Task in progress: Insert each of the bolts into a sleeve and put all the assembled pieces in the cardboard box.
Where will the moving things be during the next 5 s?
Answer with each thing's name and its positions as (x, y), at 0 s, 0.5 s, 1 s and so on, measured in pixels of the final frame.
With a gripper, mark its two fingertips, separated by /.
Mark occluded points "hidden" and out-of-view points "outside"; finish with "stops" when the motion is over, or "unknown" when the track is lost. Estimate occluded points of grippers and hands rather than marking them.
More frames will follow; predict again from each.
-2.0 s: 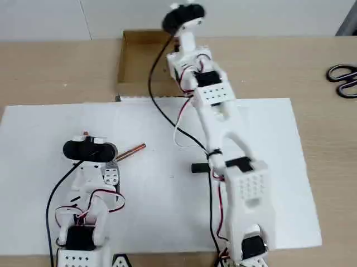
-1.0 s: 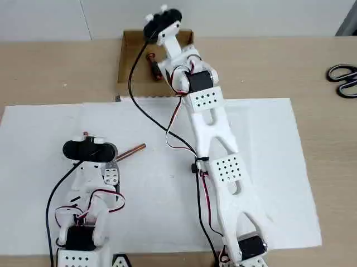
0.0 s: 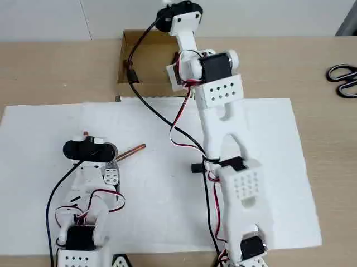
black sleeve: (201, 168) (201, 168) (201, 168) (201, 168) (201, 168) hidden hidden hidden hidden (222, 158) hidden
left gripper: (104, 145)/(109, 145) (104, 145)/(109, 145) (104, 145)/(109, 145) (104, 145)/(109, 145) (104, 145)/(109, 145) (103, 144)/(107, 144) (102, 144)/(106, 144) (102, 144)/(106, 144) (102, 144)/(106, 144) (100, 144)/(105, 144) (84, 149)/(89, 149)
right gripper: (176, 81)/(192, 73) (201, 122)/(215, 113) (224, 156)/(231, 142) (222, 167)/(223, 151) (212, 170)/(212, 154) (205, 173)/(203, 158) (203, 176)/(201, 161) (204, 179)/(201, 164) (198, 176)/(198, 164) (214, 159)/(220, 149) (252, 171)/(260, 162)

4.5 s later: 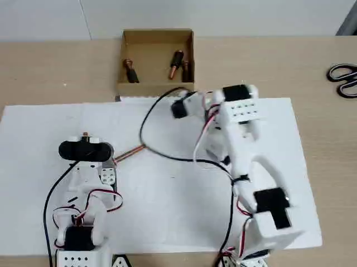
copper bolt: (87, 150) (87, 150) (87, 150) (87, 150) (87, 150) (87, 150) (87, 150) (83, 145) (77, 139) (82, 138) (88, 140)
left gripper: (100, 144)/(105, 144) (84, 149)/(89, 149) (68, 154)/(73, 154) (60, 147)/(66, 146) (68, 142)/(79, 141) (75, 149)/(88, 147) (78, 153)/(93, 153) (78, 150)/(89, 149) (77, 147)/(85, 142) (85, 144)/(87, 134) (85, 142)/(89, 119)
right gripper: (214, 159)/(220, 149) (252, 171)/(260, 162) (290, 183)/(300, 174) (310, 195)/(319, 185) (312, 198)/(321, 188) stops

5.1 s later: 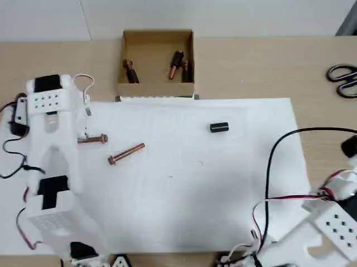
copper bolt: (89, 140) (89, 140) (89, 140) (89, 140) (89, 140) (89, 140) (89, 141) (89, 139) (87, 119) hidden (85, 95)
left gripper: (85, 141)/(89, 115) (75, 130)/(80, 117) (68, 119)/(74, 120) (78, 118)/(82, 125) (87, 122)/(89, 134) (93, 128)/(94, 144) (96, 133)/(98, 148) (97, 132)/(99, 144) (95, 113)/(98, 121) (99, 95)/(105, 101) (90, 87)/(100, 88)
right gripper: (312, 198)/(321, 189) (312, 198)/(321, 189) (312, 198)/(321, 189) (312, 198)/(321, 189) (312, 198)/(321, 189) (312, 198)/(321, 189) (312, 198)/(321, 189) (312, 198)/(321, 189) (311, 197)/(321, 188) (298, 186)/(311, 184) (293, 174)/(307, 176)

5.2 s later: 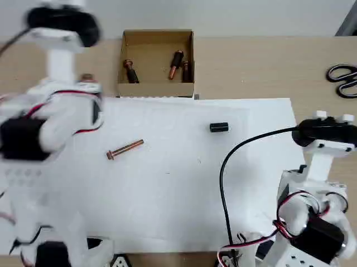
copper bolt: (85, 95) (92, 112) (98, 130) (107, 145) (127, 151) (147, 157) (158, 163) (161, 168) (165, 175) (168, 180) hidden
left gripper: (81, 83)/(93, 84) (84, 102)/(95, 101) (86, 121)/(97, 118) (92, 137)/(103, 133) (113, 141)/(124, 139) (134, 146)/(146, 145) (146, 150)/(159, 150) (149, 156)/(162, 156) (153, 164)/(167, 165) (157, 168)/(171, 171) (149, 161)/(164, 165)
right gripper: (295, 171)/(309, 174) (260, 173)/(274, 172) (226, 175)/(239, 171) (196, 177)/(209, 171) (185, 181)/(198, 175) (174, 186)/(187, 180) (168, 188)/(182, 181) stops

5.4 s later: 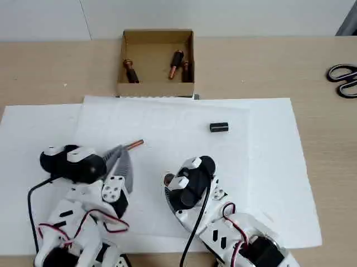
black sleeve: hidden hidden (216, 135) (208, 108) hidden hidden hidden hidden (176, 68) stops
copper bolt: (174, 191) (199, 164) (216, 135) (208, 107) hidden hidden hidden hidden (176, 69) stops
left gripper: (120, 146)/(126, 148) (171, 140)/(182, 141) (209, 129)/(224, 130) (197, 97)/(211, 98) (183, 69)/(195, 69) (171, 49)/(182, 49) (169, 57)/(185, 54) (172, 56)/(192, 51) (184, 77)/(199, 72) (204, 109)/(218, 99) (221, 126)/(224, 111)
right gripper: (167, 187)/(181, 181) (192, 159)/(206, 156) (209, 129)/(224, 130) (197, 97)/(211, 98) (183, 69)/(195, 69) (171, 49)/(182, 49) (169, 57)/(185, 54) (172, 56)/(192, 51) (184, 77)/(199, 72) (204, 109)/(218, 99) (221, 126)/(224, 111)

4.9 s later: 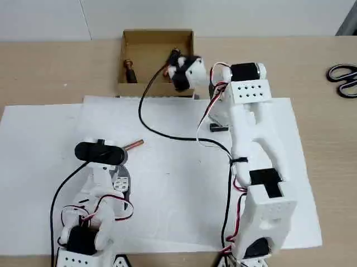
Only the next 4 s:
black sleeve: (219, 127) (219, 127) (219, 127) (217, 129) (212, 130) hidden hidden hidden hidden
left gripper: (219, 125)/(223, 110) (224, 130)/(226, 115) (224, 135)/(226, 119) (221, 136)/(223, 122) (215, 136)/(219, 125) (207, 135)/(214, 126) (199, 142)/(209, 135) (195, 144)/(207, 140) (192, 142)/(206, 140)
right gripper: (219, 125)/(223, 110) (224, 130)/(226, 115) (224, 135)/(226, 119) (221, 136)/(223, 122) (215, 136)/(219, 125) (207, 135)/(214, 126) (199, 142)/(209, 135) (195, 144)/(205, 137) (192, 142)/(204, 135)

